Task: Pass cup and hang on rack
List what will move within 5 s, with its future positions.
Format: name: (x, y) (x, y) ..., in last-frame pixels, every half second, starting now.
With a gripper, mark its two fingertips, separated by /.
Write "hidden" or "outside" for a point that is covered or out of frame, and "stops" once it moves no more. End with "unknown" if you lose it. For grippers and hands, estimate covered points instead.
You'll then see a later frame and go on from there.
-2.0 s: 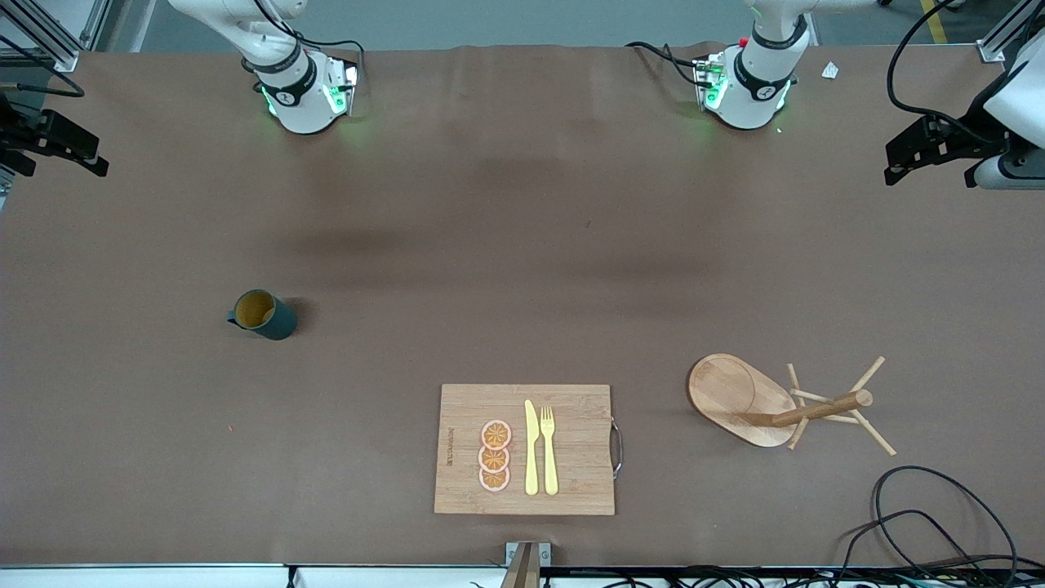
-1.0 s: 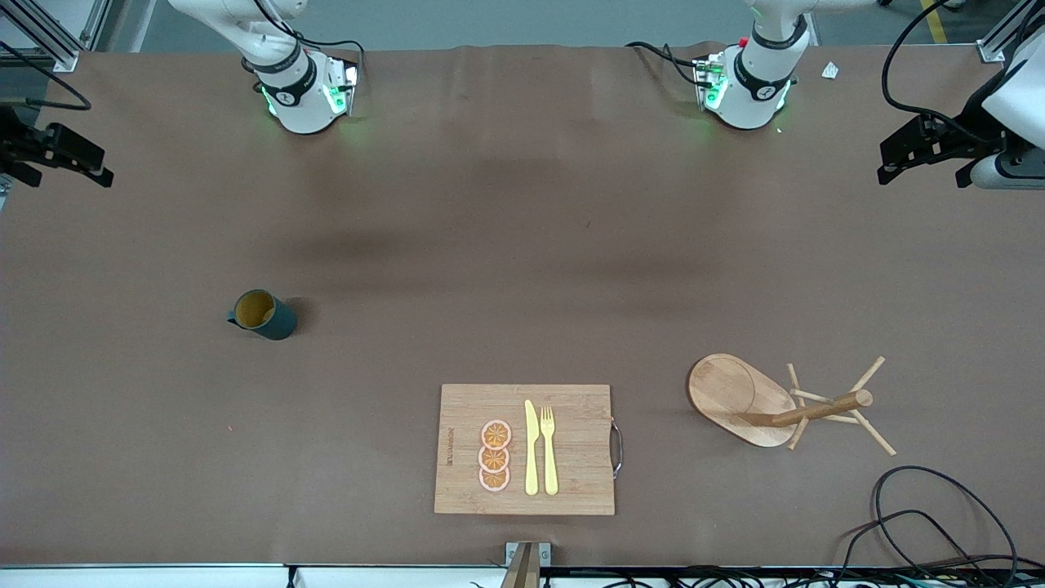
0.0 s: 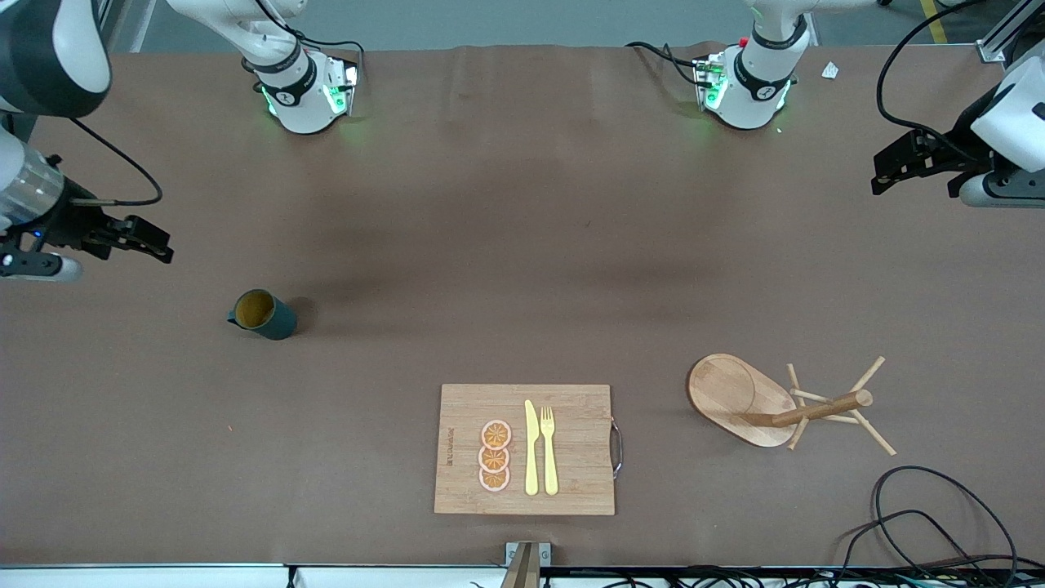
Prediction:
robot's left gripper: (877, 189)/(947, 191) (879, 192)/(949, 194) (879, 198)/(949, 200) (882, 200)/(951, 201) (886, 203)/(954, 203) (883, 206)/(951, 207) (880, 210)/(947, 210) (880, 210)/(948, 210) (887, 211)/(955, 210) stops
robot's right gripper: (109, 253)/(167, 257) (155, 297)/(208, 301) (183, 317)/(232, 321) (202, 307)/(249, 310) (242, 304)/(288, 307) (243, 309)/(287, 313) (248, 307)/(291, 311) (249, 309)/(291, 314) (254, 310)/(289, 314) (260, 312)/(286, 315) (266, 313)/(282, 315)

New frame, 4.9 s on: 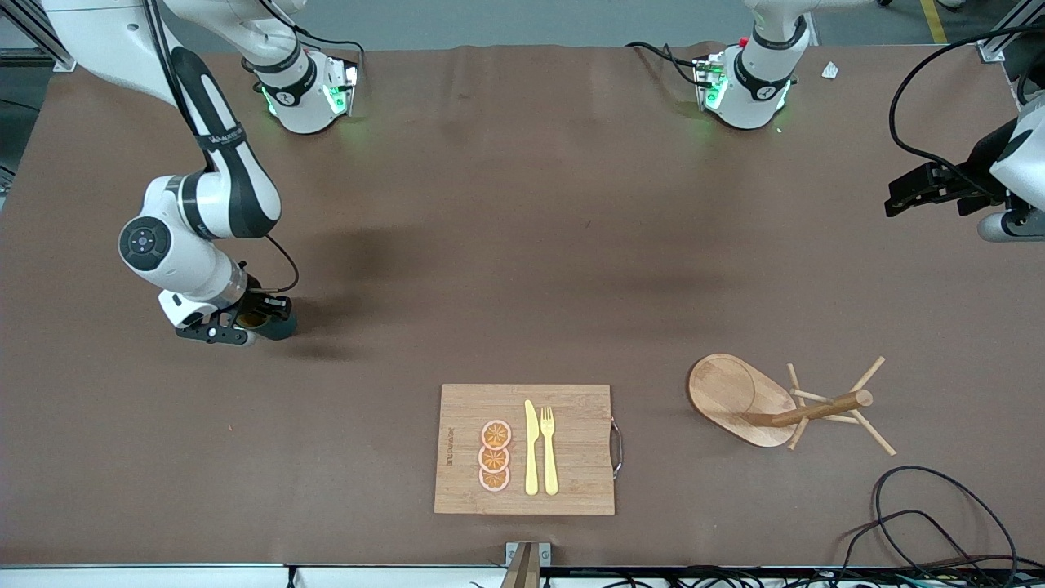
dark teal mug: (263, 314) (263, 314) (263, 313) (260, 312) (306, 298) (388, 271) (465, 264) (518, 263) stops
robot's left gripper: (890, 211)/(957, 210) (890, 211)/(957, 210) (890, 211)/(957, 210) (890, 211)/(957, 210) (889, 212)/(956, 211) (887, 213)/(953, 212) (894, 222)/(958, 219) (906, 227)/(971, 223) (909, 228)/(976, 224) (897, 227)/(963, 225) (857, 224)/(924, 223)
robot's right gripper: (263, 312)/(284, 315) (268, 313)/(280, 314) (273, 314)/(275, 314) (269, 314)/(271, 314) (321, 301)/(323, 301) (398, 274)/(400, 276) (485, 260)/(487, 262) (525, 274)/(526, 276) (530, 275)/(531, 277) (524, 261)/(538, 288) (529, 255)/(549, 292)

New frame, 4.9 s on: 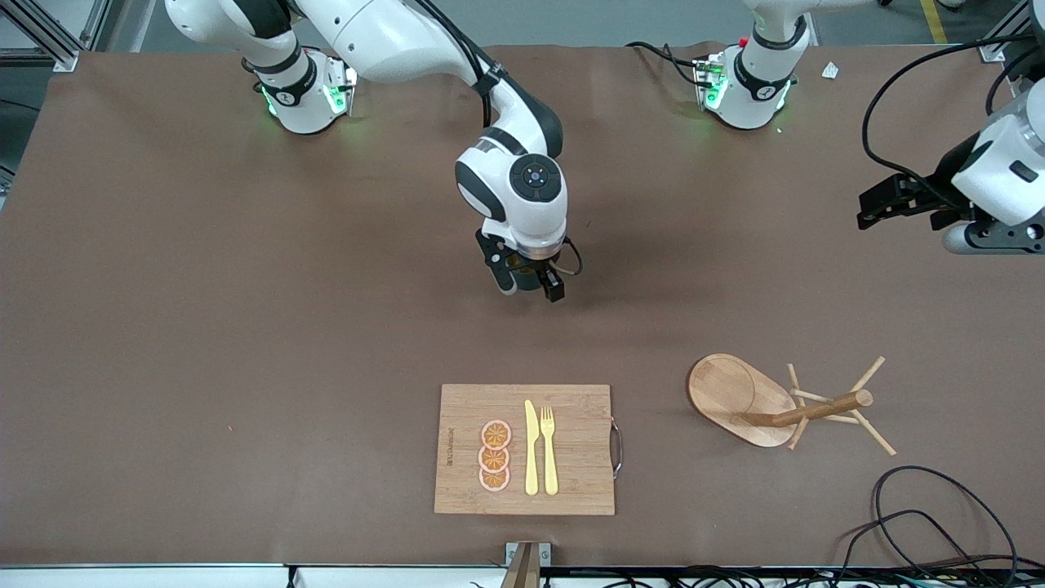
robot's left gripper: (862, 224)/(929, 224) (818, 219)/(885, 217) (739, 207)/(803, 197) (636, 196)/(695, 179) (559, 191)/(612, 174) (499, 196)/(543, 175) (474, 223)/(511, 201) (482, 240)/(512, 219) (493, 253)/(518, 234) (504, 254)/(515, 246) (502, 259)/(510, 254)
robot's right gripper: (530, 256)/(549, 292) (499, 246)/(528, 280) (414, 253)/(460, 279) (343, 272)/(398, 287) (223, 290)/(284, 296) (113, 263)/(178, 267) (73, 226)/(141, 232) (65, 216)/(134, 214) (83, 216)/(148, 210) (83, 208)/(148, 204) (72, 198)/(138, 197)

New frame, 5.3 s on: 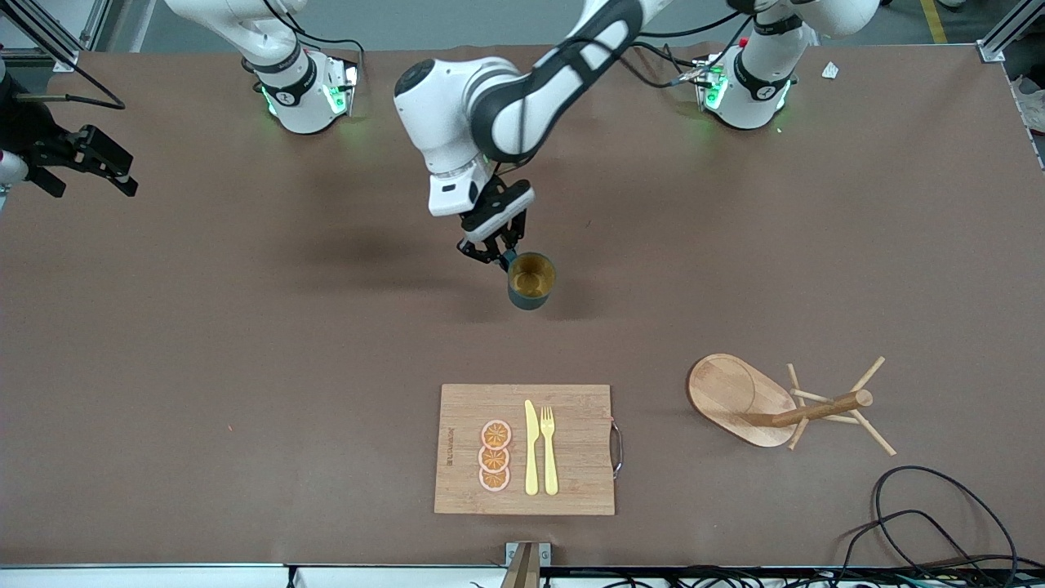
dark teal mug: (529, 279) (592, 294) (655, 311) (719, 329) (783, 346) (781, 357) (771, 368) (771, 370) (784, 376) (792, 379) (797, 381)
robot's left gripper: (506, 268)/(515, 261) (559, 275)/(568, 267) (661, 312)/(667, 301) (740, 322)/(742, 310) (805, 335)/(804, 323) (797, 354)/(795, 341) (791, 364)/(789, 351) (791, 368)/(789, 355) (806, 375)/(804, 362) (811, 379)/(809, 366) (818, 381)/(815, 368)
robot's right gripper: (66, 192)/(132, 191) (64, 182)/(128, 186) (40, 183)/(105, 188) (29, 184)/(94, 189) (36, 188)/(100, 192) (45, 191)/(111, 193) (41, 190)/(107, 193) (56, 191)/(125, 192) stops

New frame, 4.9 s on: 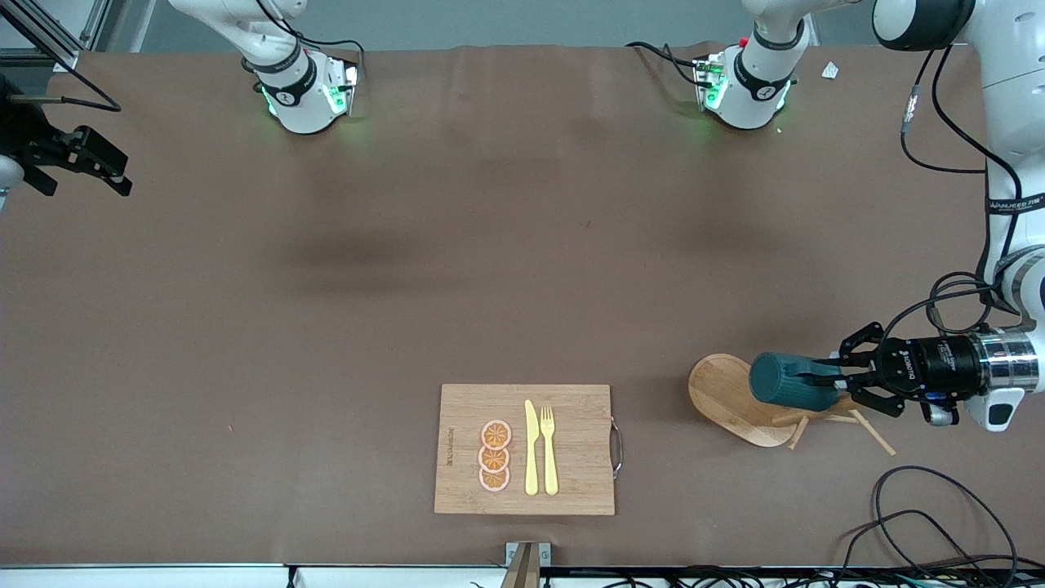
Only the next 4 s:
robot's left gripper: (816, 381)/(813, 368) (820, 382)/(817, 369) (831, 400)/(820, 358) (814, 388)/(811, 334) (813, 347)/(831, 300) (842, 283)/(895, 258) (898, 224)/(967, 214) (898, 183)/(971, 178) (877, 166)/(947, 163)

